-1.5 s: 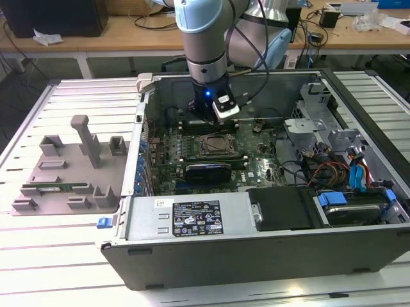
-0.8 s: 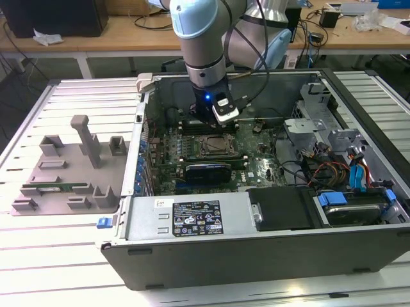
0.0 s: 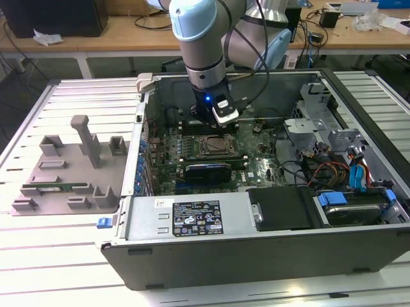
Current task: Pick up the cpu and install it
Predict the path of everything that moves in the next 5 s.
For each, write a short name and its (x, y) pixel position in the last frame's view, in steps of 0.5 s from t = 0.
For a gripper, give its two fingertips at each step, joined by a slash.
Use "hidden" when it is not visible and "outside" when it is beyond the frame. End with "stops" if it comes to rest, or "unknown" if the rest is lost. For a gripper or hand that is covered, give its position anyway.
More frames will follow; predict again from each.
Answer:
gripper: (222, 133)/(222, 133) (223, 131)/(222, 131) (223, 132)/(223, 132) (223, 137)/(223, 137) (218, 141)/(218, 141) (215, 141)/(215, 141) (215, 139)/(215, 139) (216, 134)/(216, 134) (216, 134)/(216, 134) (217, 136)/(217, 136) (217, 137)/(217, 137)

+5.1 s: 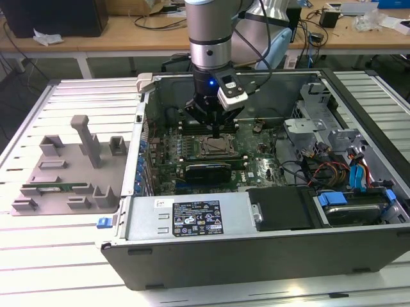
gripper: (217, 137)/(217, 137) (217, 137)/(217, 137) (217, 137)/(217, 137) (217, 137)/(217, 137) (217, 137)/(217, 137) (217, 135)/(217, 135) (218, 135)/(217, 135) (218, 141)/(218, 141) (219, 146)/(219, 146) (218, 148)/(218, 148) (217, 148)/(216, 148)

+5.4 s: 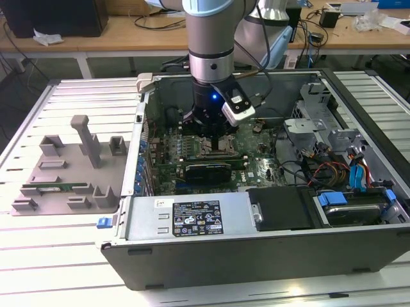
gripper: (215, 148)/(215, 148) (215, 148)/(215, 148) (215, 148)/(215, 148) (213, 148)/(213, 148) (209, 149)/(209, 149) (207, 150)/(206, 150) (206, 152)/(206, 152) stops

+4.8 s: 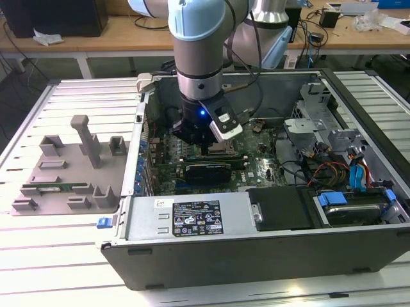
gripper: (205, 153)/(205, 153) (206, 155)/(205, 155) (204, 154)/(204, 154) (204, 155)/(204, 155) (201, 155)/(200, 155) (200, 153)/(200, 153) (200, 153)/(200, 153) (200, 150)/(200, 150) (200, 142)/(200, 142) (201, 139)/(200, 139) (203, 138)/(203, 138)

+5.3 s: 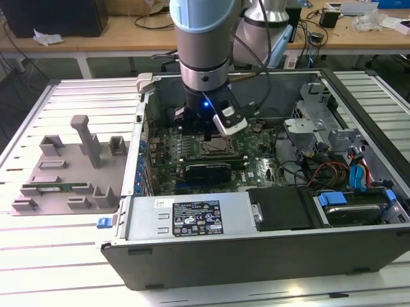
metal CPU socket lever: (216, 147) (216, 149) (216, 151) (215, 153) stops
gripper: (209, 139)/(209, 139) (214, 141)/(214, 141) (215, 143)/(214, 143) (212, 149)/(212, 149) (205, 154)/(205, 154) (204, 155)/(204, 155) (204, 155)/(204, 155) (204, 158)/(204, 158) (202, 156)/(202, 156) stops

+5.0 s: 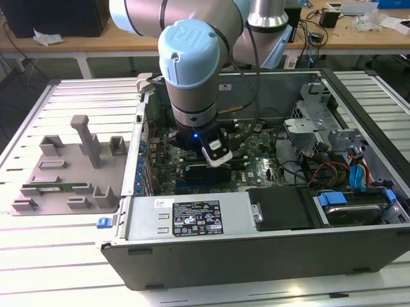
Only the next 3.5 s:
gripper: (201, 154)/(200, 154) (201, 151)/(200, 151) (201, 147)/(201, 147) (202, 148)/(202, 148) (206, 145)/(205, 145) (209, 142)/(209, 142) (214, 141)/(213, 141) (218, 139)/(217, 139)

